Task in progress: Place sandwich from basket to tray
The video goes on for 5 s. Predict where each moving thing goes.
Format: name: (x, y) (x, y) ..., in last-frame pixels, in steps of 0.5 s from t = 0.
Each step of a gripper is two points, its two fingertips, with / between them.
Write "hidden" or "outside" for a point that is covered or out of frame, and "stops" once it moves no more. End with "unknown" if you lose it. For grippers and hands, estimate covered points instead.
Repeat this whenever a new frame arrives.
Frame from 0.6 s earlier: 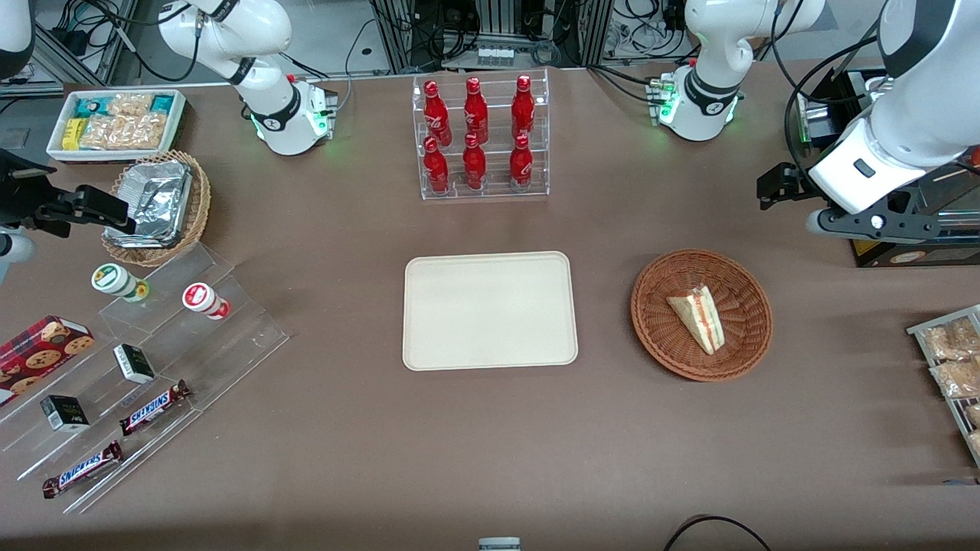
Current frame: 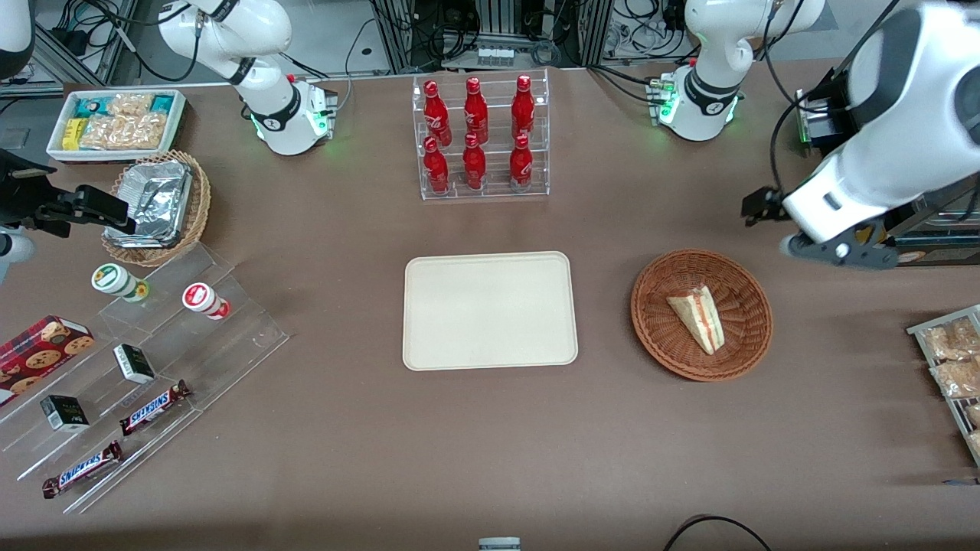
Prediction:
wrapped triangular sandwich: (698, 318) (698, 318) (698, 318) (698, 318) (698, 318) (698, 318) (698, 318) (654, 317) (571, 316) (517, 311) (499, 311)
gripper: (751, 219)/(810, 228) (716, 258)/(765, 265) (702, 277)/(746, 269) (687, 297)/(717, 270) (681, 302)/(711, 276) (680, 307)/(703, 288) (695, 298)/(704, 292) (657, 289)/(664, 286) (570, 287)/(577, 286) (509, 283)/(515, 282) (495, 285)/(501, 284)

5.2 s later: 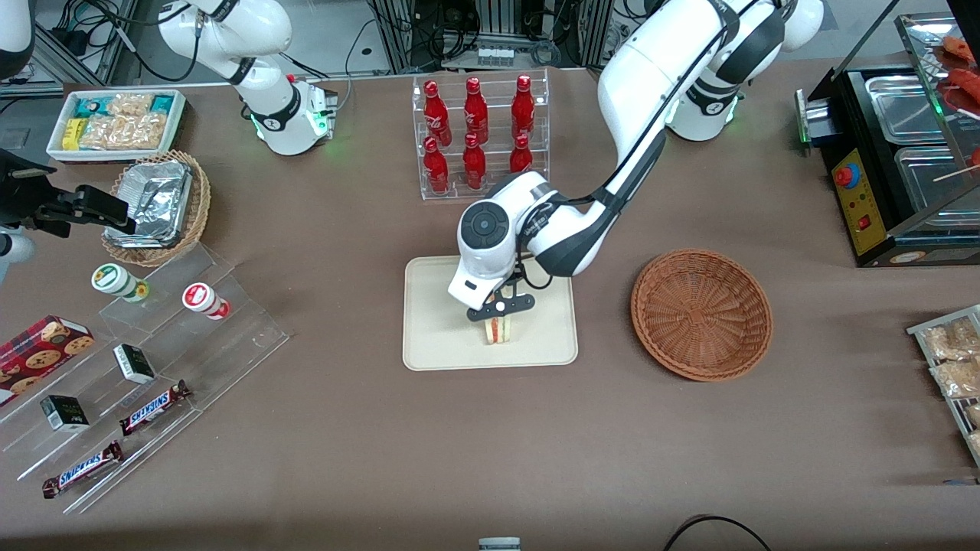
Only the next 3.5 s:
gripper: (491, 289)/(497, 288) (486, 292)/(496, 290) (467, 298)/(505, 289) (480, 298)/(523, 288) (542, 301)/(590, 292) (641, 276)/(694, 276) (721, 247)/(779, 248) (797, 205)/(861, 203)

